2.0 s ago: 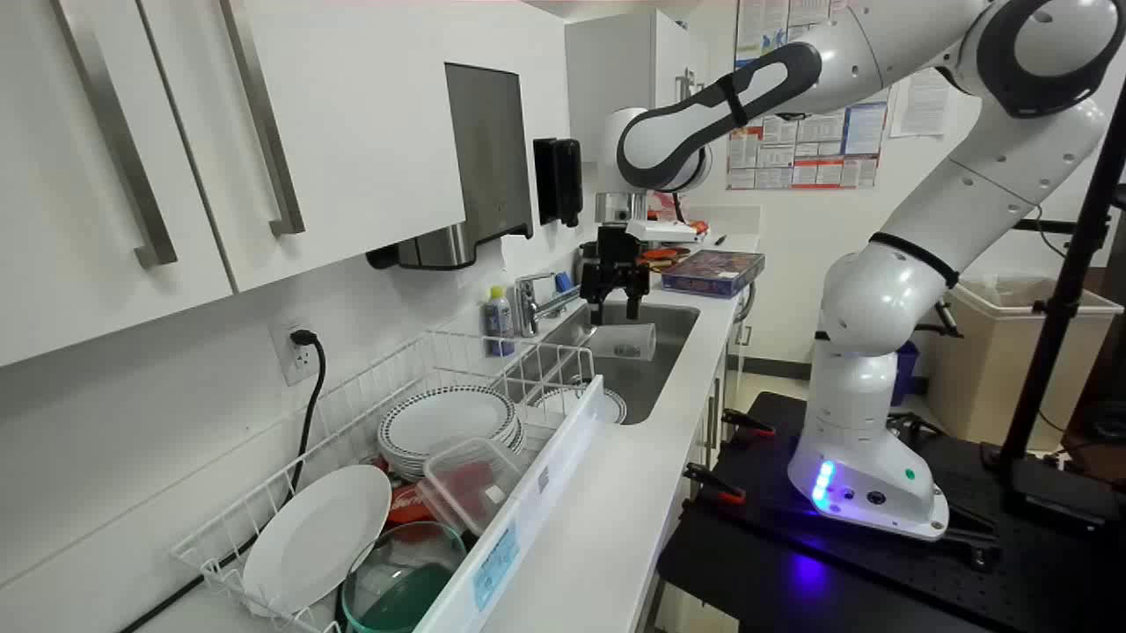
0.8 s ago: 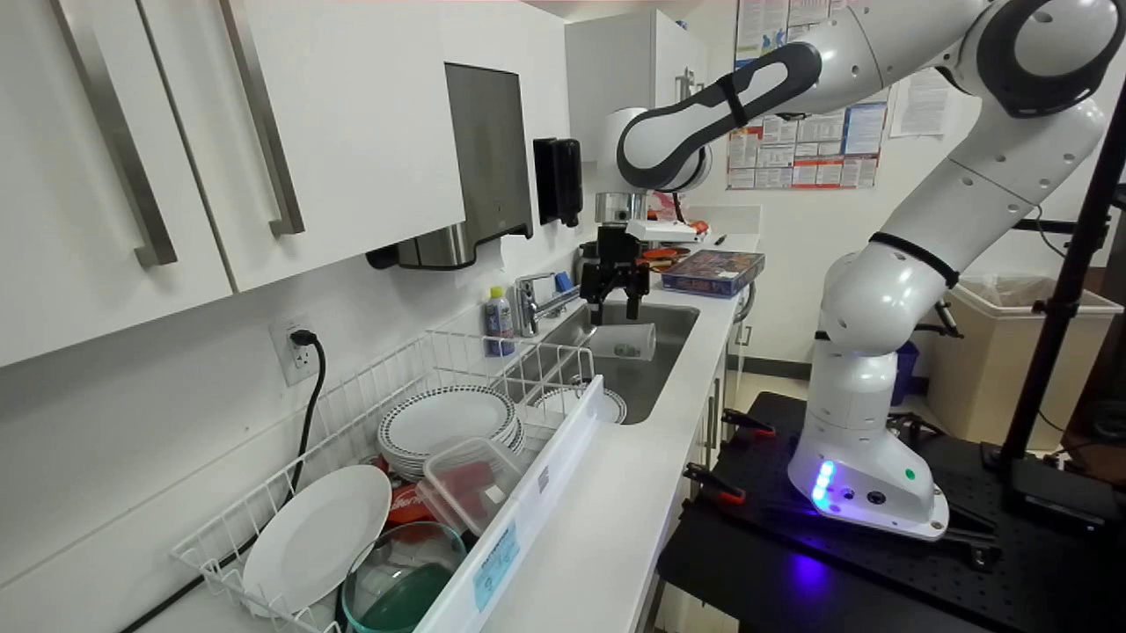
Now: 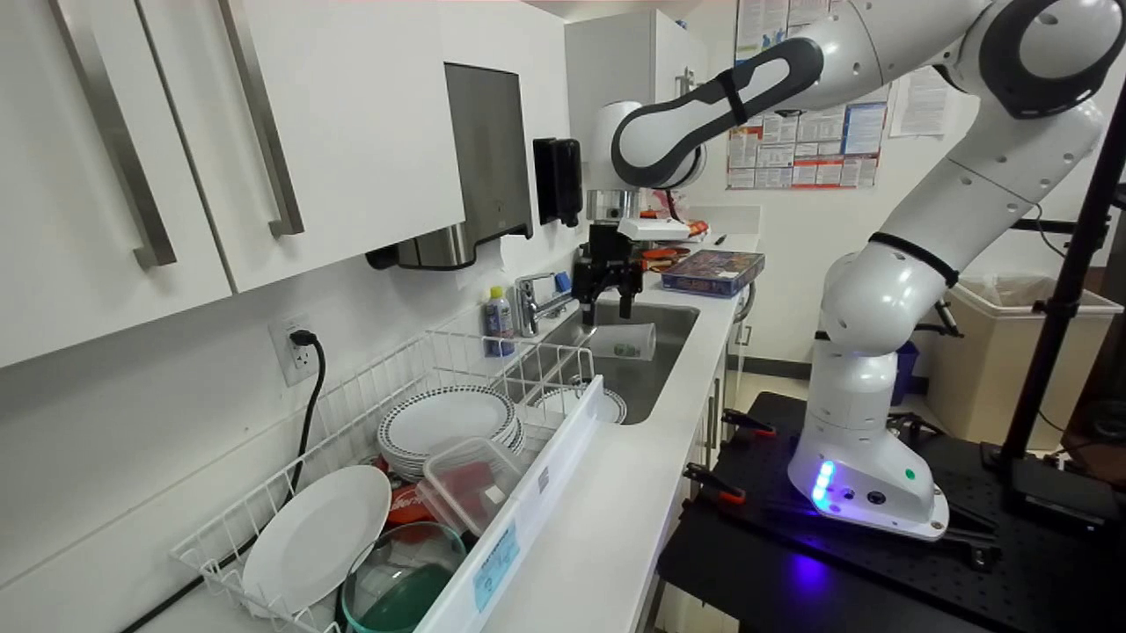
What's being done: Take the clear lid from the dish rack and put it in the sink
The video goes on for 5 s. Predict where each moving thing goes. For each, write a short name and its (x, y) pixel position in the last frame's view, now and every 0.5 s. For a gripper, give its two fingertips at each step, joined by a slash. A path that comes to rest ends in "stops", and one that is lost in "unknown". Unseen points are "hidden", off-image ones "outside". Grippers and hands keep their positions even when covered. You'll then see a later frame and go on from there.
gripper: (621, 318)/(588, 324) (589, 327)/(545, 337) (583, 332)/(538, 343) (583, 333)/(539, 345) (556, 357)/(515, 368) (546, 394)/(512, 402) (540, 400)/(506, 408) (536, 405)/(507, 417) (525, 422)/(499, 436) (512, 444)/(487, 460) (502, 451)/(483, 465)

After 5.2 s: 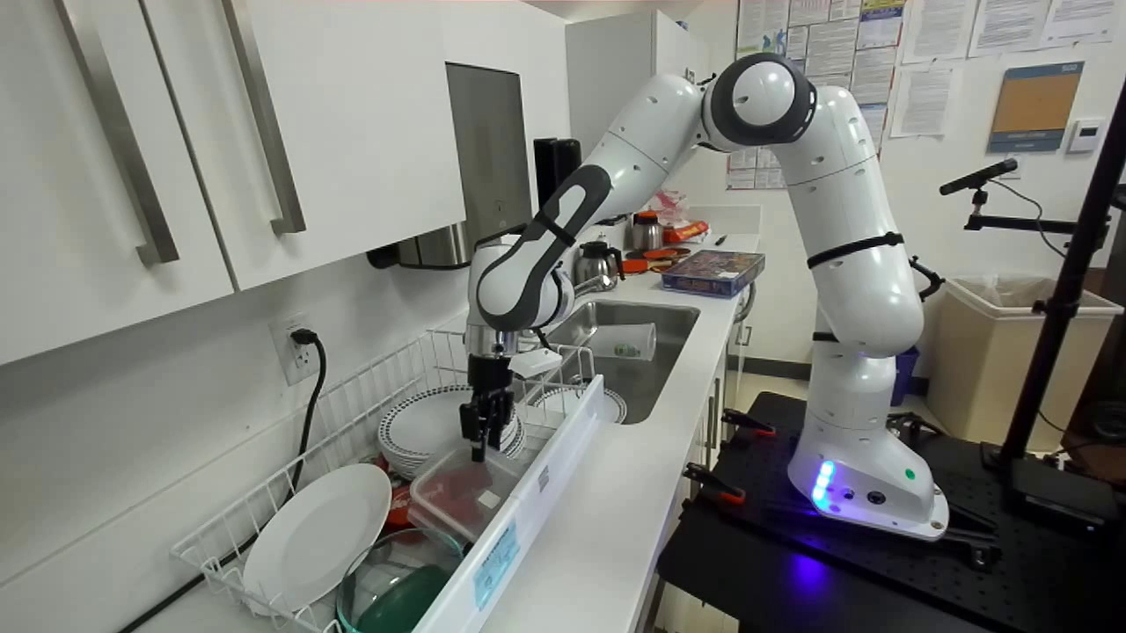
clear plastic lid: (468, 491) (465, 491) (463, 492) (463, 482) (473, 429) (485, 375) (496, 352) (503, 328) (513, 292) (536, 278) (554, 288)
gripper: (492, 451)/(478, 460) (476, 443)/(471, 445) (467, 440)/(466, 441) (463, 426)/(462, 426) (471, 370)/(469, 370) (489, 318)/(488, 318) (505, 293)/(504, 293) (511, 287)/(509, 287) (530, 234)/(528, 233) (559, 225)/(558, 224) (576, 243)/(575, 243)

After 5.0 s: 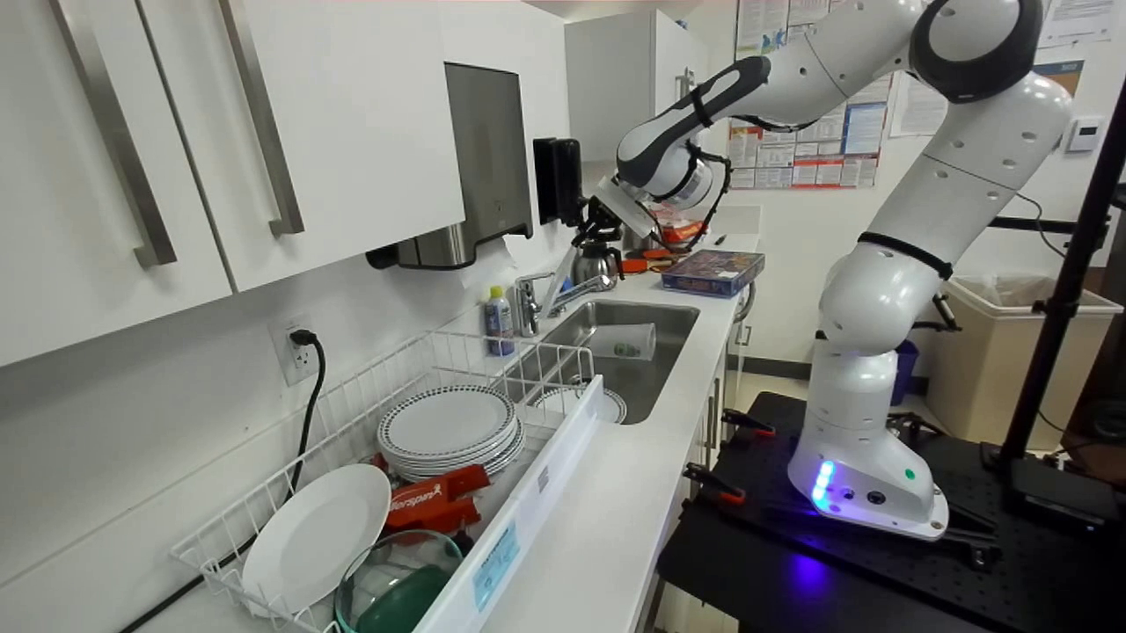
clear plastic lid: (554, 288) (562, 308) (569, 327) (575, 344) (574, 352) (574, 382) (569, 393) hidden hidden hidden hidden
gripper: (576, 243)/(575, 243) (583, 264)/(582, 263) (588, 294)/(587, 293) (590, 302)/(589, 301) (585, 312)/(584, 312) (587, 351)/(586, 350) (586, 359)/(585, 359) (595, 367)/(594, 367) (606, 379)/(599, 380) (613, 366)/(592, 372) (632, 332)/(605, 335)

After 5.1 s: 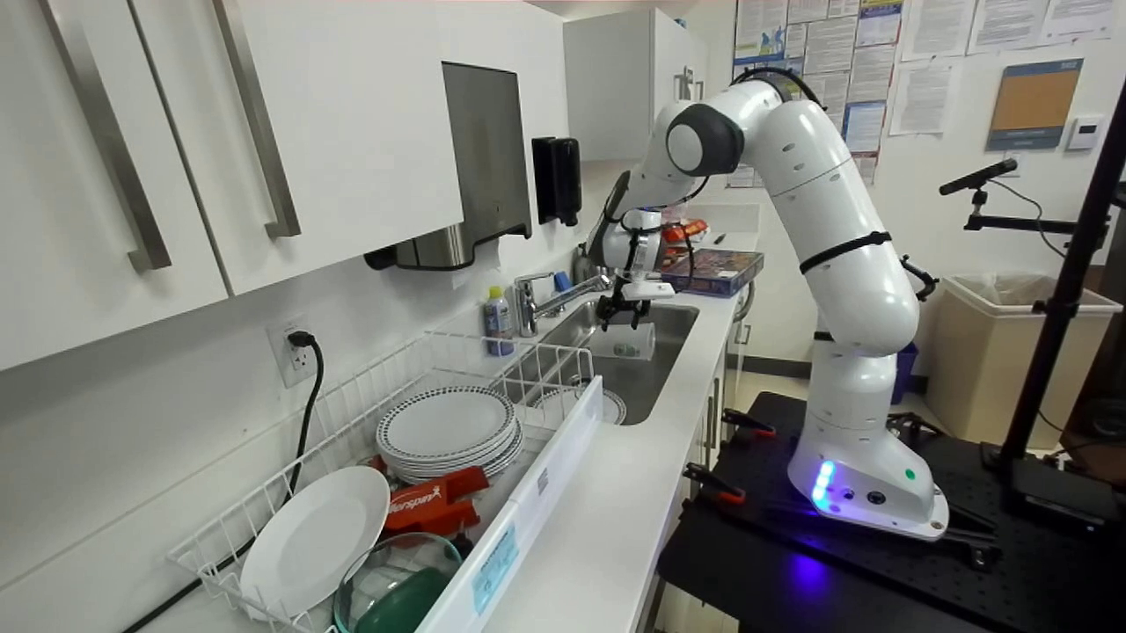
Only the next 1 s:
gripper: (634, 328)/(606, 330) (630, 297)/(602, 298) (634, 287)/(605, 287)

